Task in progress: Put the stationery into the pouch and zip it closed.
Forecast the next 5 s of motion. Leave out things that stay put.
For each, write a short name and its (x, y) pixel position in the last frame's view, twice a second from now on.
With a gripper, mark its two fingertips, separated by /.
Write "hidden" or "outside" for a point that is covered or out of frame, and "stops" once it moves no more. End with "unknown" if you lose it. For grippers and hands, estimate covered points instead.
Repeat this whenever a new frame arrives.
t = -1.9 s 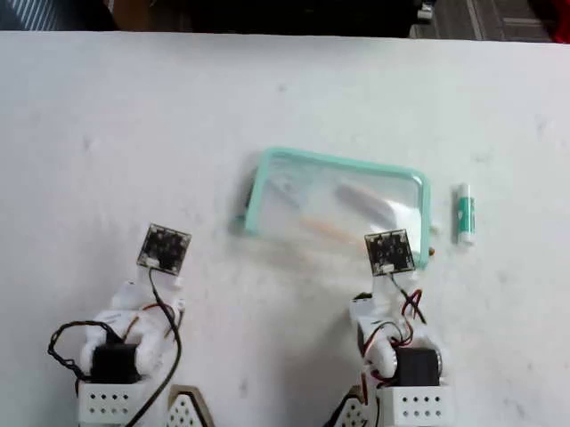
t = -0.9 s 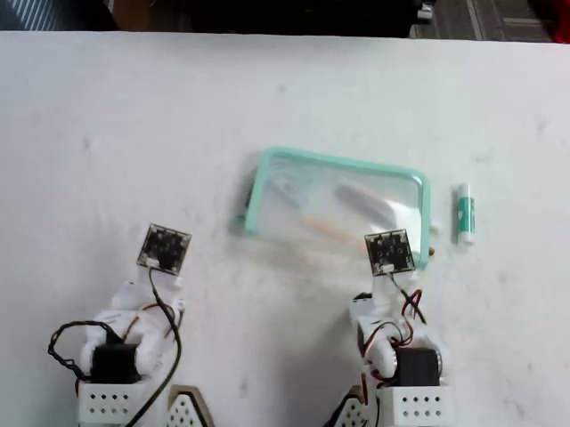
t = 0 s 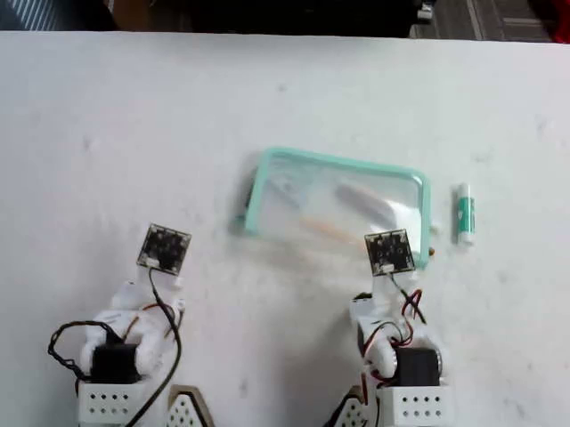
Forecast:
left gripper: (156, 289)/(161, 290) (156, 289)/(161, 290) (156, 289)/(161, 290) (156, 289)/(161, 290) (156, 289)/(161, 290) (156, 289)/(161, 290) (156, 289)/(161, 290) (156, 289)/(161, 290) (156, 289)/(161, 290) (151, 288)/(156, 288) (141, 281)/(147, 282)
right gripper: (366, 292)/(371, 291) (366, 292)/(371, 291) (366, 292)/(371, 291) (366, 292)/(371, 291) (366, 292)/(371, 291) (366, 292)/(371, 291) (366, 292)/(371, 291) (366, 292)/(371, 291) (366, 292)/(371, 291) (344, 262)/(350, 260) (326, 252)/(332, 250)

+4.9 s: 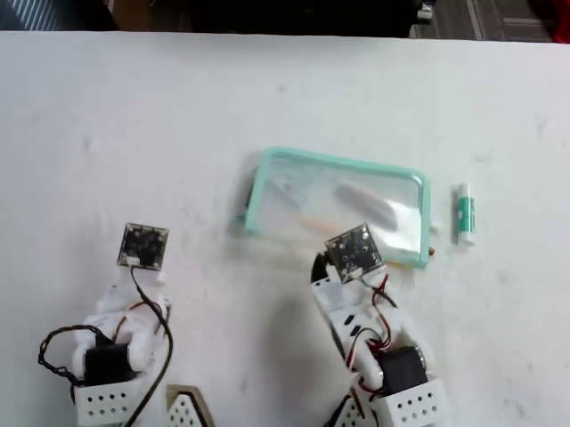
translucent pouch with mint zipper: (337, 210) (337, 210) (337, 210) (337, 210) (337, 210) (337, 210) (337, 210) (337, 210) (337, 210) (340, 210) (356, 211)
left gripper: (142, 285)/(148, 286) (137, 269)/(142, 270) (154, 235)/(159, 236) (167, 203)/(171, 204) (143, 195)/(147, 197) (157, 203)/(161, 205) (153, 208)/(157, 209) (144, 207)/(149, 209) (130, 212)/(135, 213) (109, 204)/(114, 205) (109, 201)/(113, 202)
right gripper: (320, 254)/(326, 252) (351, 245)/(358, 244) (352, 245)/(359, 244) (352, 248)/(359, 247) (354, 258)/(360, 255) (350, 267)/(356, 264) (333, 273)/(339, 270) (331, 263)/(338, 259) (308, 229)/(315, 223) (247, 212)/(255, 198) (261, 212)/(273, 194)

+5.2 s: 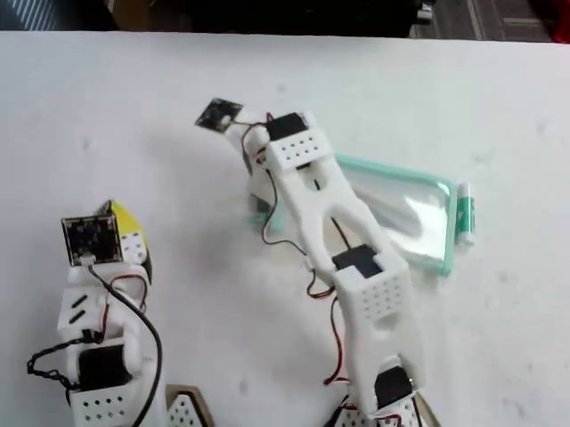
translucent pouch with mint zipper: (362, 212) (369, 213) (374, 214) (376, 215) (378, 215) (378, 215) (375, 214) (348, 186) (296, 165) (267, 163) (259, 164)
left gripper: (109, 200)/(113, 200) (110, 200)/(114, 200) (110, 199)/(115, 199) (110, 199)/(115, 199) (111, 200)/(115, 200) (111, 201)/(116, 201) (111, 201)/(116, 201) (117, 201)/(121, 201) (124, 200)/(132, 200) (127, 199)/(137, 199) (127, 199)/(138, 199)
right gripper: (267, 212)/(280, 192) (266, 212)/(278, 194) (265, 212)/(276, 196) (269, 216)/(280, 200) (270, 216)/(281, 203) (271, 212)/(279, 206) (269, 200)/(275, 196) (251, 113)/(259, 109) (259, 47)/(277, 41) (268, 38)/(293, 32) (264, 38)/(289, 32)

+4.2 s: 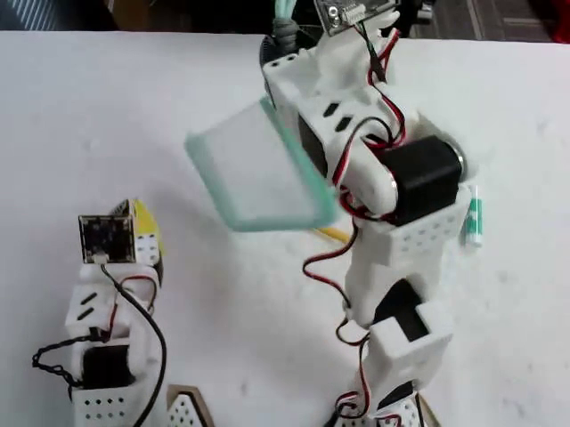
translucent pouch with mint zipper: (272, 163) (264, 164) (255, 164) (287, 191) (270, 178) (267, 194) (275, 199) (240, 165) (305, 165) (331, 141) (356, 197)
left gripper: (127, 199)/(137, 199) (127, 199)/(138, 199) (127, 199)/(138, 199) (127, 199)/(138, 199) (122, 201)/(154, 197) (213, 195)/(257, 213) (246, 181)/(286, 202) (228, 171)/(273, 180) (201, 170)/(249, 172) (186, 168)/(234, 171) (184, 166)/(232, 171)
right gripper: (271, 37)/(296, 31) (267, 38)/(292, 32) (263, 38)/(288, 33) (261, 38)/(286, 33) (244, 46)/(266, 40) (216, 60)/(241, 50) (205, 68)/(230, 59) (220, 61)/(245, 53) (282, 38)/(307, 30) (350, 20)/(379, 13) (317, 46)/(343, 38)

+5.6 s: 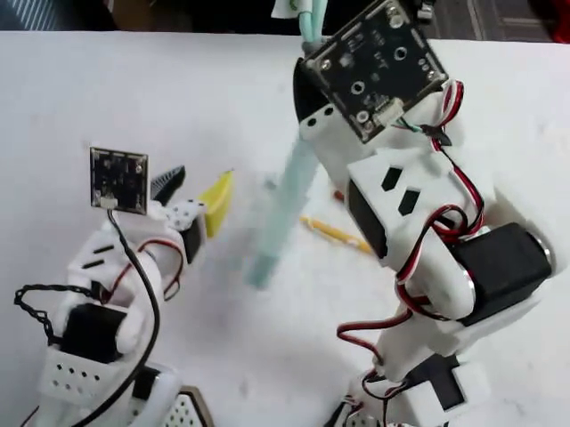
translucent pouch with mint zipper: (303, 178) (319, 212) (343, 165) (341, 181) (317, 181) (261, 205) (277, 260) (244, 280) (241, 254) (239, 245) (240, 226)
left gripper: (183, 166)/(232, 171) (183, 166)/(232, 171) (184, 167)/(232, 171) (176, 177)/(225, 181) (155, 191)/(207, 195) (116, 194)/(170, 197) (155, 173)/(198, 183) (171, 172)/(216, 180) (122, 205)/(181, 209) (151, 208)/(213, 222) (188, 190)/(240, 208)
right gripper: (300, 60)/(324, 51) (299, 59)/(324, 51) (338, 47)/(364, 40) (348, 43)/(375, 37) (308, 57)/(334, 49) (236, 101)/(261, 87) (205, 167)/(225, 155) (184, 180)/(203, 167) (185, 140)/(202, 127) (181, 123)/(198, 111) (180, 138)/(198, 125)

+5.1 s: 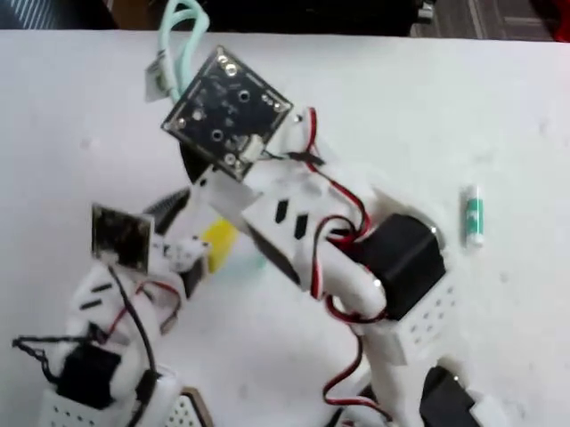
translucent pouch with mint zipper: (240, 222) (230, 238) (225, 250) (225, 249) (227, 240) (235, 224) (239, 227) (236, 232) stops
left gripper: (196, 187)/(246, 205) (208, 195)/(254, 214) (204, 206)/(250, 225) (202, 201)/(241, 215) (205, 189)/(233, 197) (217, 173)/(246, 187) (224, 178)/(252, 189) (226, 184)/(268, 207) (216, 194)/(261, 209) (211, 199)/(255, 206) (214, 197)/(257, 204)
right gripper: (180, 141)/(198, 128) (183, 146)/(201, 134) (184, 154)/(201, 142) (192, 152)/(208, 141) (204, 143)/(218, 133) (217, 135)/(231, 125) (229, 137)/(241, 127) (224, 140)/(236, 130) stops

